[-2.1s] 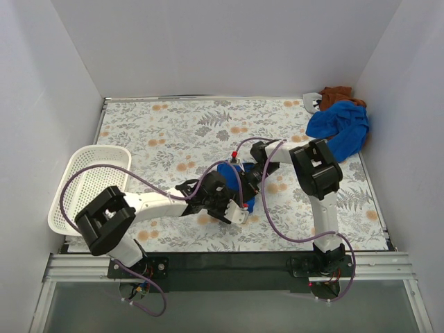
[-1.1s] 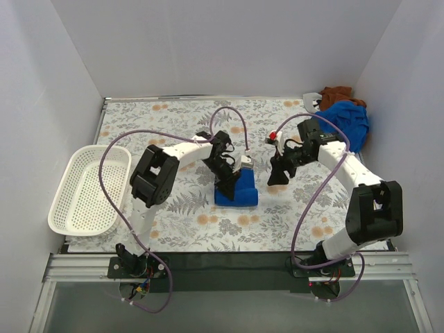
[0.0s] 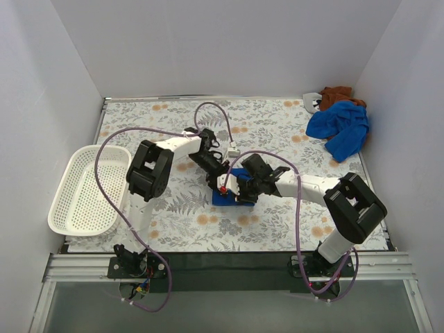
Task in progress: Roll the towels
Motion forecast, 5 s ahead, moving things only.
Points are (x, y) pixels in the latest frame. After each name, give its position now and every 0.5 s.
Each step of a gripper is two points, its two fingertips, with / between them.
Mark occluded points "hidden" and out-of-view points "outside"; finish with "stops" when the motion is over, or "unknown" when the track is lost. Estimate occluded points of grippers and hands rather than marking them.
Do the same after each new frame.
rolled blue towel: (233, 187) (232, 191) (231, 192) (232, 193) (230, 198) (231, 195) (231, 194) (229, 195) (226, 197) (224, 198) (224, 200)
robot's left gripper: (226, 192)/(226, 196) (203, 175)/(206, 191) (226, 196)/(223, 213) (229, 201)/(228, 208) (227, 203)/(226, 209) (228, 199)/(228, 202) (228, 198)/(228, 200) (224, 197)/(224, 201) (197, 176)/(201, 190) (218, 193)/(215, 209) (223, 196)/(219, 211)
robot's right gripper: (239, 202)/(238, 198) (236, 205)/(235, 202) (234, 209)/(234, 207) (236, 211)/(236, 209) (254, 177)/(258, 170) (256, 187)/(260, 174) (235, 199)/(236, 184) (234, 198)/(234, 196) (231, 197)/(231, 196) (227, 200)/(227, 200) (226, 202)/(226, 202)

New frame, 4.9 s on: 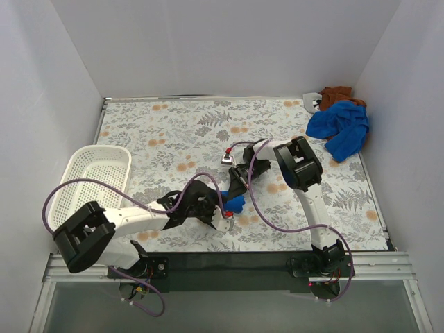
rolled blue towel: (223, 200) (226, 199) (224, 197) (201, 179) (128, 154) (104, 165) (106, 177) (114, 179) stops
robot's left gripper: (223, 196)/(218, 211) (226, 198)/(224, 205) (226, 201)/(225, 208) (202, 181)/(205, 186) (126, 145)/(132, 146) (90, 176)/(97, 176) (101, 174)/(108, 174) (112, 180)/(119, 179) (101, 171)/(118, 170) (135, 124)/(156, 138) (162, 132)/(181, 147)
robot's right gripper: (226, 202)/(226, 202) (229, 202)/(229, 202) (251, 175)/(255, 173) (261, 172)/(267, 168) (263, 171)/(270, 167) (263, 170)/(271, 166) (265, 171)/(274, 166) (266, 170)/(275, 165) (269, 167)/(277, 162) (309, 141)/(326, 137) (336, 132)/(353, 129)

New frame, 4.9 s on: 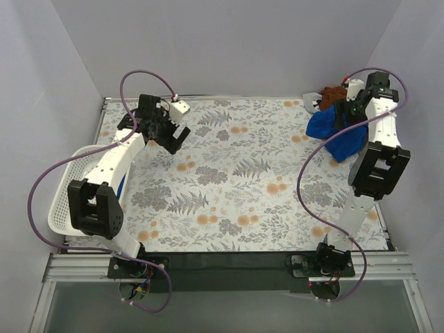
blue towel with white tag: (340, 129) (339, 128) (339, 124) (341, 86) (290, 149) (259, 187) (259, 187) (259, 187) (237, 175) (233, 173) (233, 173)
robot's left gripper: (162, 132)/(180, 147) (161, 140)/(179, 155) (159, 140)/(178, 155) (162, 134)/(182, 148) (165, 131)/(183, 143) (187, 149)/(195, 160) (209, 171)/(216, 179) (217, 175)/(219, 177) (188, 158)/(189, 158) (178, 154)/(185, 158) (176, 174)/(182, 178)
robot's right gripper: (337, 129)/(353, 126) (344, 131)/(356, 131) (353, 121)/(354, 121) (352, 72)/(353, 71) (277, 138)/(278, 136) (285, 176)/(297, 158) (274, 156)/(288, 148) (262, 158)/(275, 152) (282, 153)/(283, 152) (286, 151)/(287, 151) (287, 150)/(288, 150)

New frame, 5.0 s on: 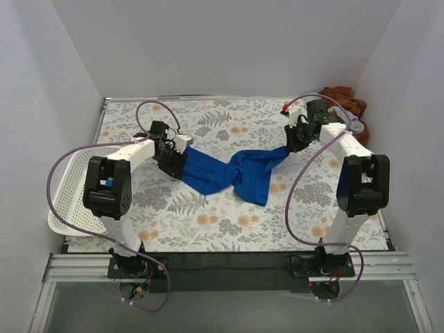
blue towel with white tag: (233, 173) (234, 173) (242, 163) (249, 147) (243, 157) (241, 179) (239, 180) (239, 180) (241, 183) (243, 186) (243, 186)
robot's left gripper: (176, 174)/(182, 178) (180, 172)/(186, 175) (169, 158)/(170, 159) (159, 125)/(161, 126) (143, 144)/(145, 146) (160, 145)/(162, 146) (161, 134)/(171, 136) (168, 168)/(171, 171) (168, 197)/(171, 200) (158, 209)/(161, 212) (167, 204)/(169, 208)
robot's right gripper: (287, 150)/(288, 150) (289, 150)/(290, 150) (301, 142)/(302, 141) (324, 110)/(326, 109) (334, 133)/(336, 132) (317, 140)/(318, 139) (310, 131)/(325, 126) (306, 177)/(312, 173) (307, 206)/(312, 202) (313, 215)/(318, 210) (307, 200)/(312, 195)

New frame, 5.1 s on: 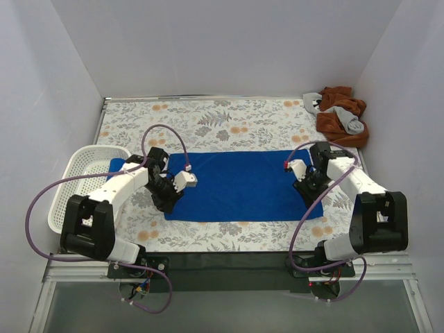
blue towel with white tag: (243, 186) (242, 187) (242, 188) (242, 188) (242, 188) (242, 188) (242, 188) (242, 188) (242, 188) (241, 179) (239, 168)
robot's left gripper: (170, 209)/(171, 213) (166, 218)/(167, 220) (164, 220)/(164, 222) (178, 175)/(180, 179) (167, 153)/(173, 158) (165, 153)/(172, 159) (166, 154)/(170, 157) (167, 154)/(171, 157) (171, 157)/(173, 159) (169, 145)/(170, 146) (168, 140)/(169, 141)
robot's right gripper: (308, 208)/(312, 203) (313, 215)/(316, 212) (313, 216)/(317, 212) (298, 158)/(306, 151) (303, 146)/(311, 141) (303, 153)/(308, 150) (304, 152)/(305, 151) (304, 152)/(305, 151) (304, 152)/(305, 152) (304, 147)/(305, 146) (305, 132)/(306, 131)

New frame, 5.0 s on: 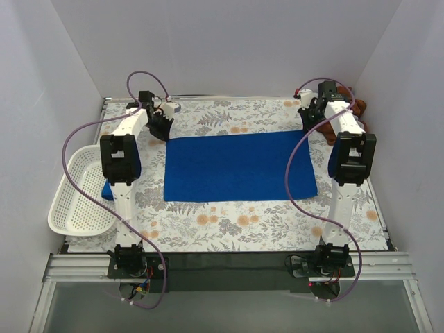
blue towel with white tag: (239, 167) (239, 173) (238, 177) (238, 182) (238, 186) (238, 187) (238, 189) (238, 189) (238, 190) (237, 192) (237, 194)
robot's left gripper: (168, 140)/(169, 141) (160, 152)/(161, 153) (160, 184)/(160, 185) (160, 177)/(160, 179) (161, 196)/(162, 198) (161, 192)/(161, 194) (159, 196)/(159, 197) (159, 199)/(160, 201) (157, 195)/(157, 197) (156, 203)/(157, 207) (159, 188)/(161, 196)
robot's right gripper: (305, 132)/(306, 132) (312, 144)/(313, 143) (311, 177)/(311, 176) (312, 172)/(313, 171) (311, 188)/(312, 187) (312, 186)/(312, 185) (316, 187)/(316, 187) (314, 193)/(315, 192) (317, 189)/(318, 189) (315, 198)/(319, 193) (313, 181)/(317, 177)

